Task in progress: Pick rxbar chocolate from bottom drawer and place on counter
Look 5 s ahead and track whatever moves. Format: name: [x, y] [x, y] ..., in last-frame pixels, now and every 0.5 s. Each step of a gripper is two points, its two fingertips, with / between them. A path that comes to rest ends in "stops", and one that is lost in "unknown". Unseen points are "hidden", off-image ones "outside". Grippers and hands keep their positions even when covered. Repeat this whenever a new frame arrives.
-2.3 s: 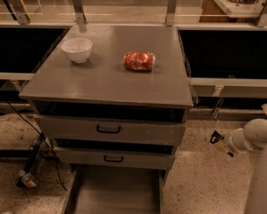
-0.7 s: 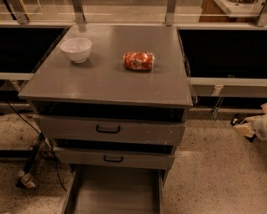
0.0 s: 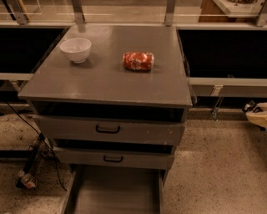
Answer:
black rxbar chocolate bar: [256, 115] [259, 116] [256, 105] [249, 91] [240, 81] [242, 82] [228, 77] [219, 72] [222, 68] [220, 59] [216, 61]
robot gripper: [246, 114]/[257, 104] [249, 116]/[259, 104] [246, 106]/[256, 94] [239, 94]/[250, 80] [229, 86]/[239, 71] [232, 86]/[241, 72] [218, 81]/[227, 67] [209, 77]/[217, 62] [212, 72]/[220, 58] [209, 63]/[217, 46] [204, 68]/[212, 49]

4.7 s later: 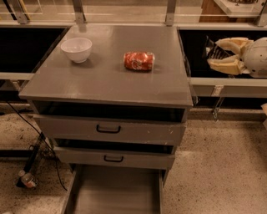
black rxbar chocolate bar: [219, 56] [215, 61] [201, 61] [180, 63] [170, 68] [167, 74] [162, 78] [155, 80] [149, 80] [146, 78] [146, 79]
robot gripper: [208, 61]/[216, 43] [203, 68]/[211, 49] [190, 68]/[196, 49] [170, 70]/[174, 51] [161, 75]/[165, 56] [159, 80]/[162, 62] [154, 84]/[157, 67] [148, 86]/[151, 70] [143, 85]/[145, 70] [140, 84]/[141, 69] [140, 85]/[141, 70]

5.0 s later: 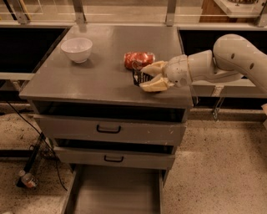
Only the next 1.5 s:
black rxbar chocolate bar: [146, 79] [143, 88] [142, 91] [143, 91]
robot gripper: [140, 85]/[141, 70] [141, 94]/[142, 70] [144, 100]/[145, 64] [147, 104]/[149, 59]

